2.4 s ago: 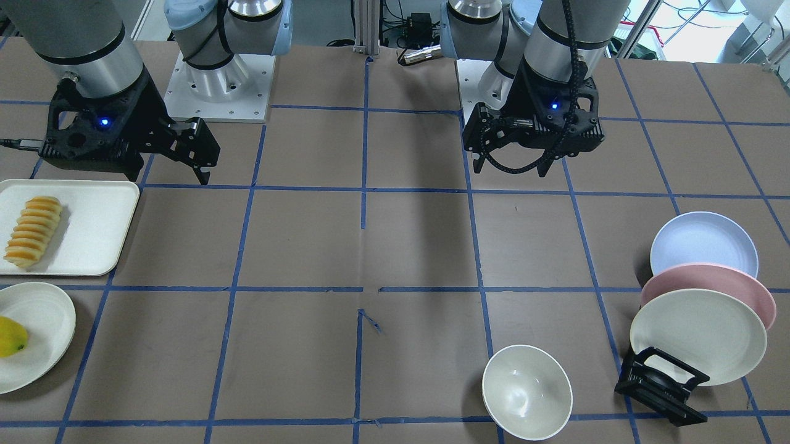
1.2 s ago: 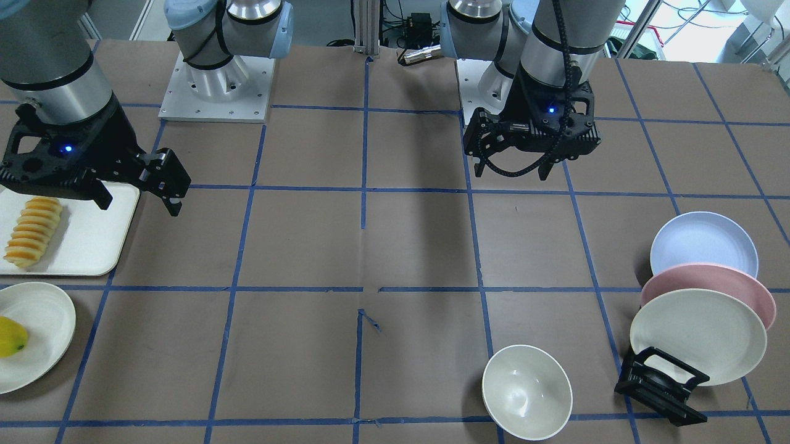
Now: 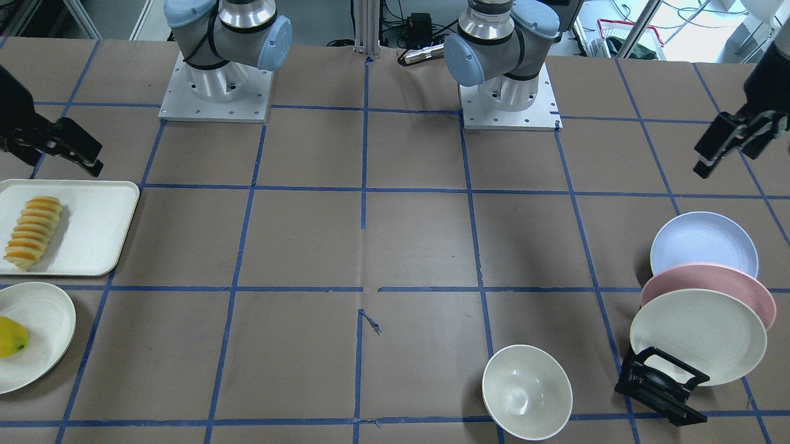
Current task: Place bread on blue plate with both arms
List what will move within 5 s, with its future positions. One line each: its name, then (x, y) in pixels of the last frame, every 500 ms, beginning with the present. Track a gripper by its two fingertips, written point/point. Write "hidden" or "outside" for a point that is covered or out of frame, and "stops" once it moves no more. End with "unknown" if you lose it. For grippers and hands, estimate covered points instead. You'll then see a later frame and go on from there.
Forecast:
ridged yellow bread: (33, 231) (33, 231) (33, 231) (33, 231) (34, 230) (34, 230) (33, 228) (24, 224) (15, 219) (27, 202) (62, 190)
light blue plate: (704, 250) (704, 250) (704, 250) (704, 250) (706, 251) (708, 251) (711, 247) (718, 223) (725, 198) (670, 199) (556, 230)
robot's left gripper: (747, 157)/(703, 175) outside/(764, 197) (768, 194)/(746, 224) (753, 202)/(734, 229) (745, 216)/(730, 238) (736, 226)/(733, 230) (741, 227)/(741, 227) (762, 196)/(762, 196) (757, 152)/(757, 152) (700, 169)/(700, 169) (600, 217)/(600, 217)
robot's right gripper: (95, 171)/(38, 162) (40, 186)/outside (44, 211)/outside (45, 225)/(3, 228) (49, 225)/(7, 228) (51, 224)/(11, 228) (45, 225)/(28, 227) (23, 225)/(17, 225) (15, 213)/(9, 213) (34, 194)/(29, 194) (61, 182)/(56, 182)

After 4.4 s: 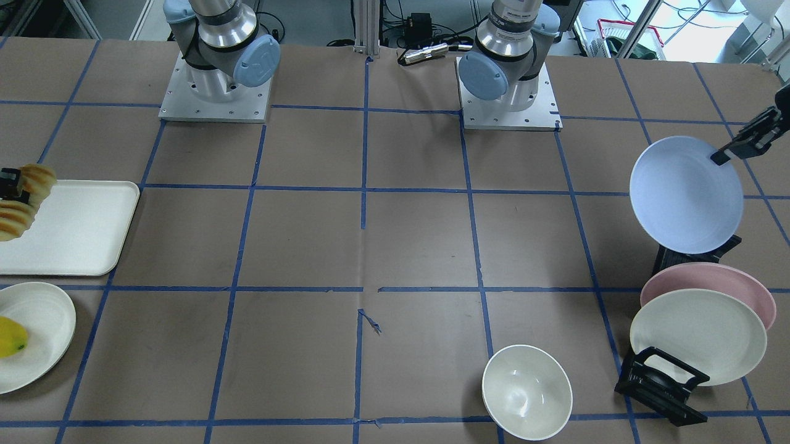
ridged yellow bread: (22, 203) (57, 192) (92, 180) (130, 179) (171, 190) (213, 201) (271, 230) (334, 265) (345, 277) (345, 284) (344, 287)
light blue plate: (686, 195) (573, 225) (460, 255) (396, 275) (380, 284) (363, 294) stops
robot's left gripper: (710, 164)/(710, 164) (619, 210)/(619, 210) (501, 244)/(501, 244) (440, 270)/(440, 270) (416, 280)/(416, 280) (414, 290)/(401, 291) (443, 295)/(400, 298) (499, 240)/(448, 247) (533, 200)/(478, 205) (541, 193)/(482, 195) (544, 189)/(485, 191)
robot's right gripper: (29, 197)/(25, 197) (57, 183)/(52, 183) (96, 175)/(91, 175) (145, 169)/(140, 169) (196, 171)/(191, 171) (220, 187)/(215, 188) (282, 224)/(277, 224) (353, 257)/(348, 257) (371, 267)/(365, 267) (360, 267)/(323, 268) (274, 241)/(220, 244)

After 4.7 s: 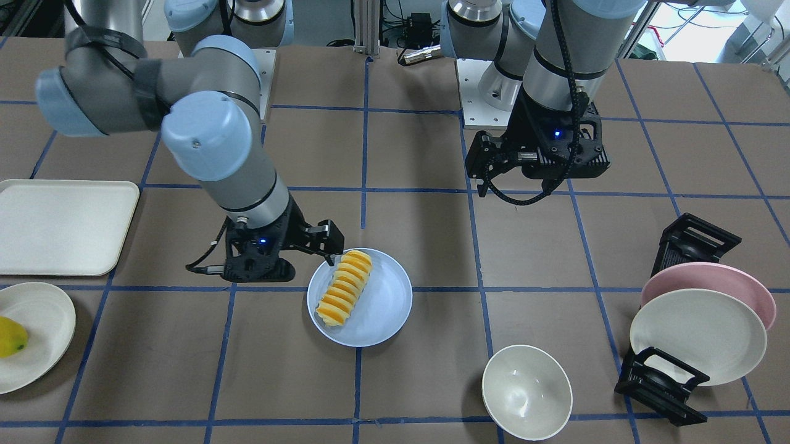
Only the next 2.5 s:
robot's left gripper: (542, 192)/(483, 193) (542, 185)/(484, 187) (540, 178)/(483, 179) stops
robot's right gripper: (331, 260)/(280, 261) (243, 213)/(187, 215) (214, 161)/(152, 161) (216, 177)/(155, 176) stops

